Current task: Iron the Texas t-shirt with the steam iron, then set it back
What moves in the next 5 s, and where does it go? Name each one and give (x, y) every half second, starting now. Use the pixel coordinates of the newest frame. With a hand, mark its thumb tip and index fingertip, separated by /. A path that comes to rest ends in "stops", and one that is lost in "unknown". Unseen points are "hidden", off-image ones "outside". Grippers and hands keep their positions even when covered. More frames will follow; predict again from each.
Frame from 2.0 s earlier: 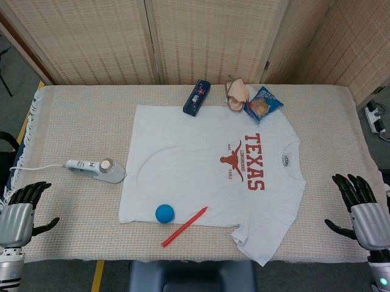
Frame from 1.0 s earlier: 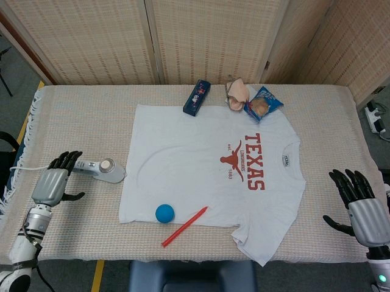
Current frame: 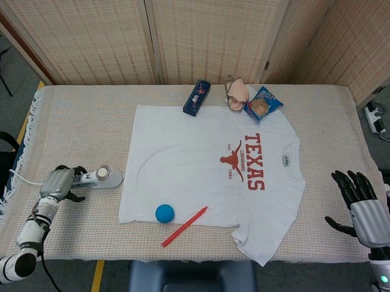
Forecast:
white handheld steam iron: (95, 178) (94, 178) (94, 178) (95, 176) (105, 172) (138, 166) (169, 174) (167, 175) (147, 168) (121, 162) (160, 172)
left hand: (85, 198)/(86, 172) (90, 184)/(89, 162) (90, 182)/(90, 166) (92, 180)/(93, 169) (100, 174)/(102, 163) (129, 168)/(134, 155) (164, 174)/(168, 162) (164, 175)/(168, 163) (144, 169)/(147, 158) (116, 163)/(118, 151) (155, 172)/(158, 160)
right hand: (325, 217)/(331, 174) (329, 219)/(336, 175) (327, 218)/(334, 175) (330, 219)/(338, 175) (313, 223)/(311, 182) (290, 222)/(276, 198) (279, 222)/(263, 204) (277, 224)/(261, 206) stops

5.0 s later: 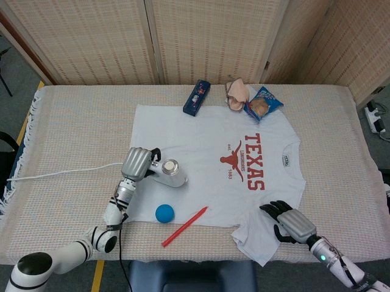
white handheld steam iron: (160, 172) (160, 159) (160, 164) (161, 168) (157, 166) (147, 163) (156, 174) (164, 182) (132, 163) (94, 161) (91, 165)
left hand: (155, 172)/(158, 160) (156, 159)/(158, 148) (156, 165)/(159, 155) (157, 169)/(161, 159) (153, 165)/(157, 155) (144, 163)/(147, 153) (153, 175)/(157, 165) (160, 183)/(165, 173) (126, 163)/(129, 152) (90, 163)/(91, 148) (86, 169)/(82, 138)
right hand: (275, 225)/(260, 207) (276, 224)/(260, 207) (275, 224)/(259, 206) (275, 224)/(259, 206) (275, 224)/(259, 207) (274, 224)/(259, 206) (274, 224)/(258, 207) (275, 225)/(259, 207) (276, 224)/(260, 205) (277, 220)/(262, 198) (279, 221)/(266, 197)

